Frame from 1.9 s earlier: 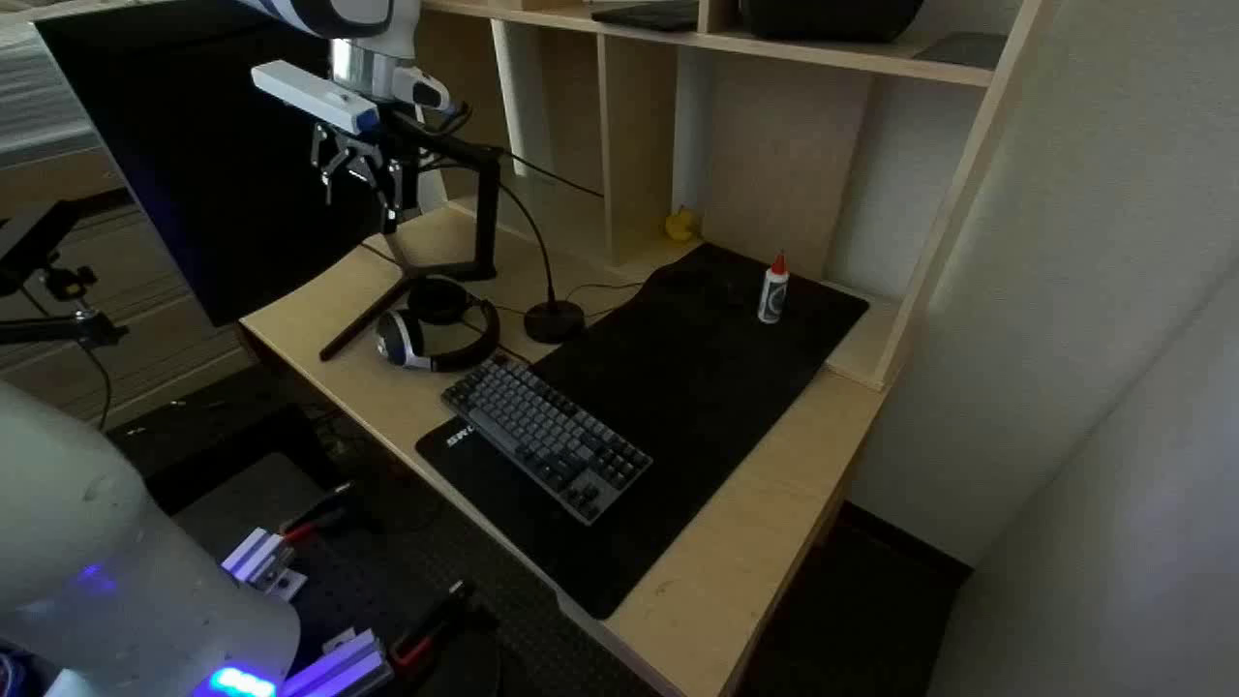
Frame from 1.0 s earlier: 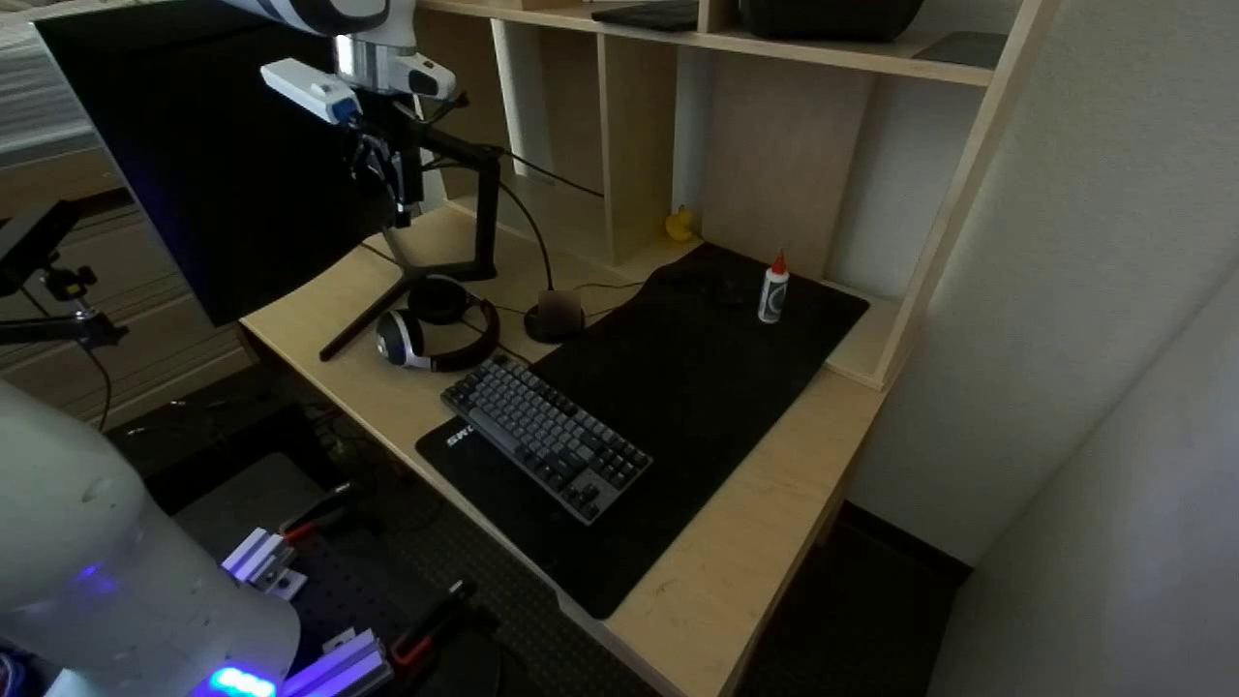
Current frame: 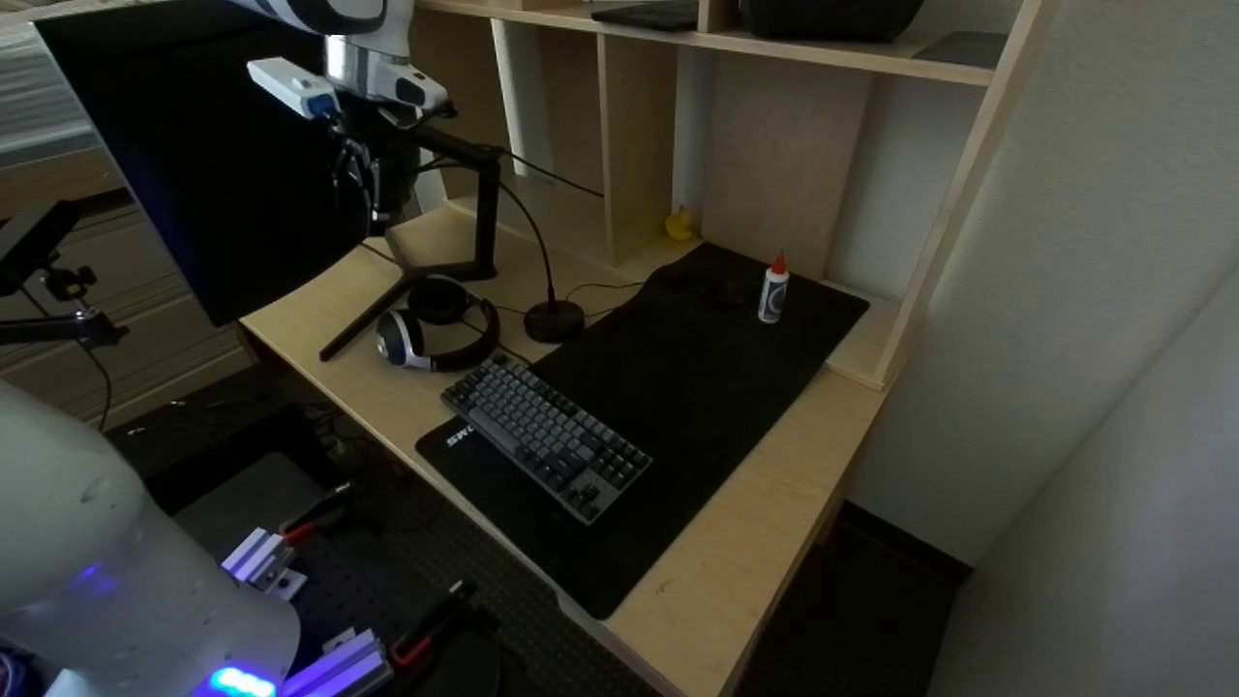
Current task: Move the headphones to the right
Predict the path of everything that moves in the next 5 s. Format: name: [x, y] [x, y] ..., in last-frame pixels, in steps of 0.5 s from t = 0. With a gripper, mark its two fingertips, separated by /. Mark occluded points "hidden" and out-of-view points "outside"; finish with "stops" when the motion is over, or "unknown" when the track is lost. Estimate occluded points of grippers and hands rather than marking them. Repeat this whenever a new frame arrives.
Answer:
gripper: [380, 234]/[350, 209] [418, 219]/[371, 206] [424, 214]/[376, 202] [424, 213]/[377, 202] [445, 292]/[400, 280] [446, 284]/[402, 272] [465, 345]/[429, 327] [459, 373]/[425, 354] [439, 373]/[415, 343] [467, 275]/[449, 243] [474, 301]/[451, 272]

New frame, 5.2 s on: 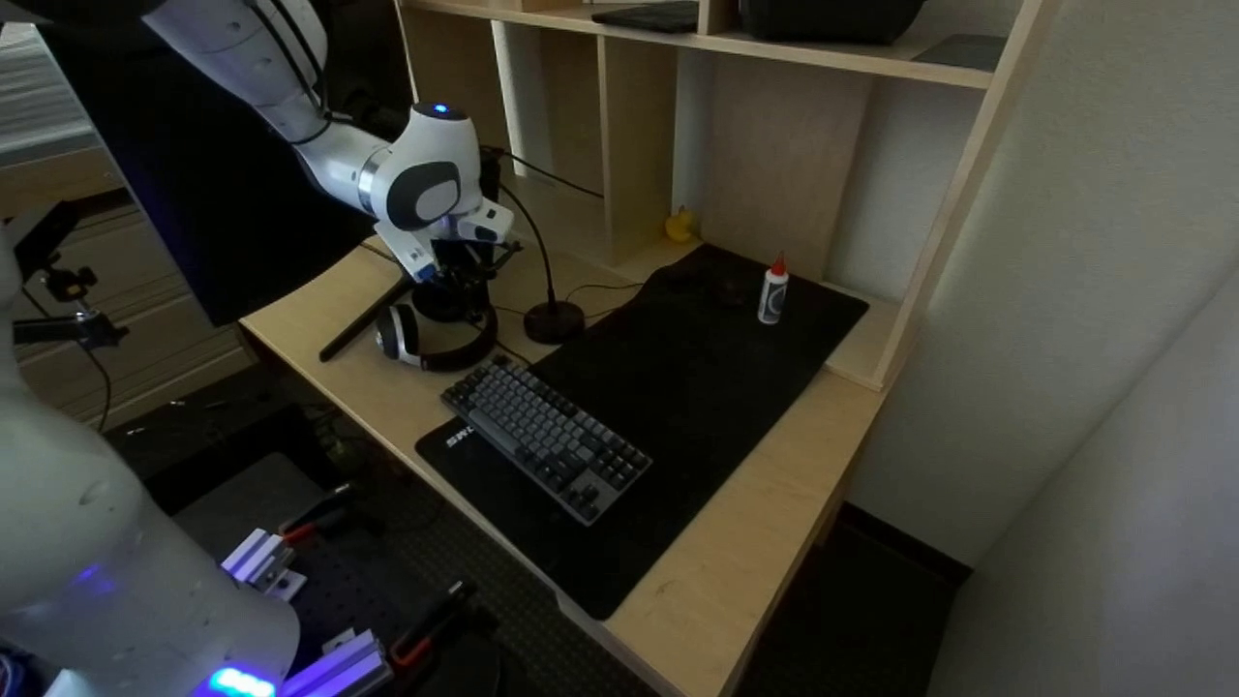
black and white headphones: [436, 323] [436, 323] [436, 323] [435, 322] [434, 320] [436, 316] [439, 313] [441, 309] [456, 290] stops
gripper: [477, 318]/[454, 290] [480, 333]/[457, 306] [484, 346]/[463, 321] [490, 355]/[470, 329] [488, 354]/[478, 341] [484, 348]/[479, 342] [480, 353]/[475, 349] [486, 347]/[480, 344] [507, 316]/[501, 313] [508, 314]/[502, 311] [495, 333]/[490, 329]

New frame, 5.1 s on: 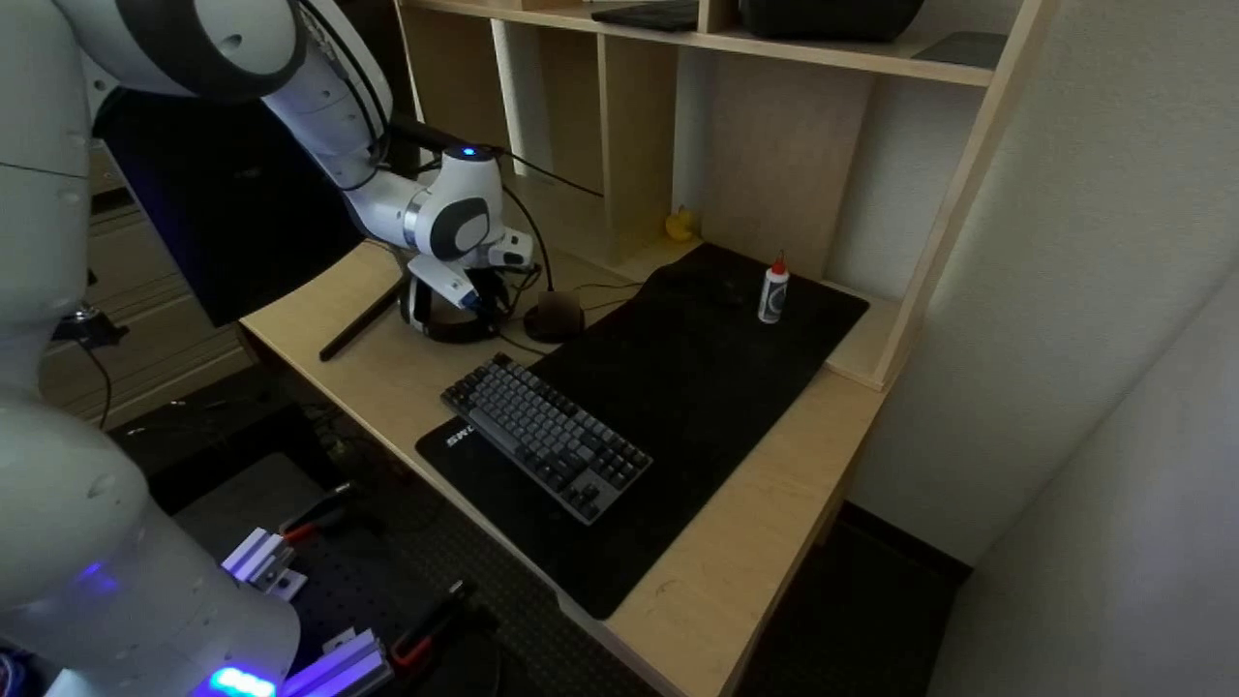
black and white headphones: [453, 296] [453, 287] [453, 287] [453, 288] [439, 298] [431, 293] [432, 275] [434, 257] [503, 269] [535, 273] [604, 305]
gripper: [492, 335]/[486, 331] [495, 320]/[489, 316] [494, 322]/[488, 317] [494, 322]/[488, 317] [494, 325]/[487, 321] [458, 324]/[451, 319] [448, 297]/[444, 290] [455, 303]/[452, 295] [489, 344]/[489, 334] [514, 341]/[516, 330] [613, 368]/[617, 358]

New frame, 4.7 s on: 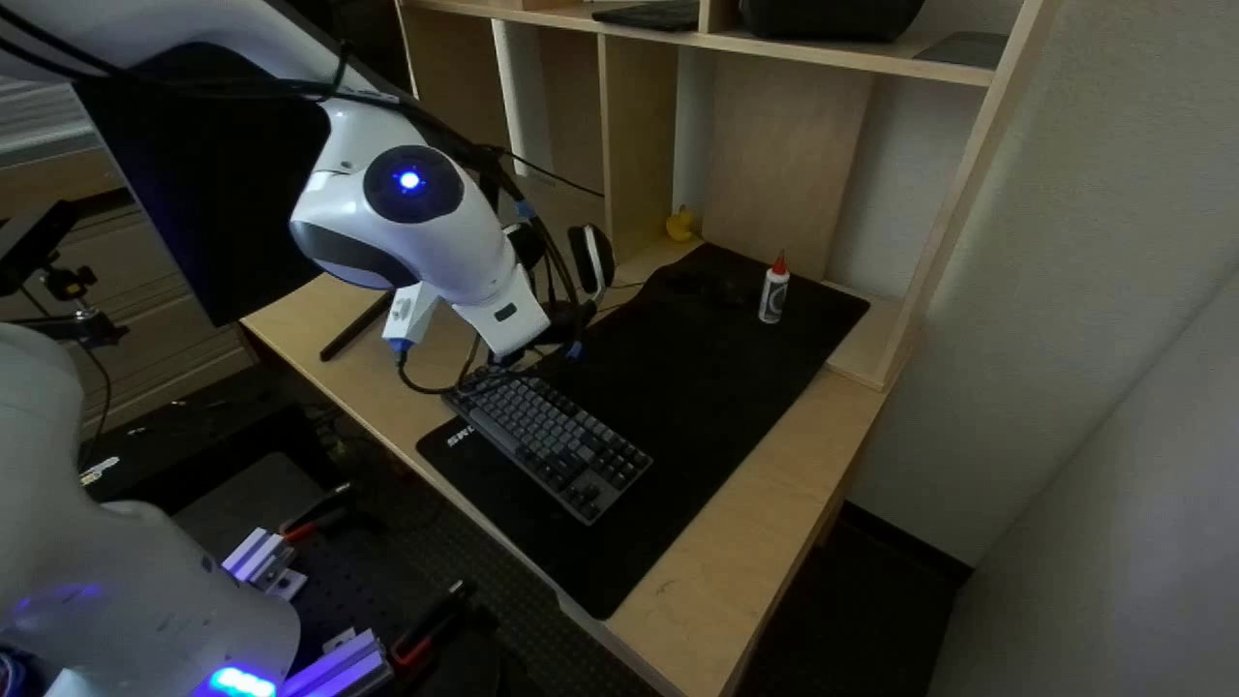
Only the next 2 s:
black and white headphones: [554, 279] [630, 318] [706, 357] [767, 389] [783, 391]
gripper: [526, 348]/[528, 337] [646, 374]/[651, 364] [646, 398]/[653, 389] [701, 432]/[710, 426] [717, 423]/[726, 417]

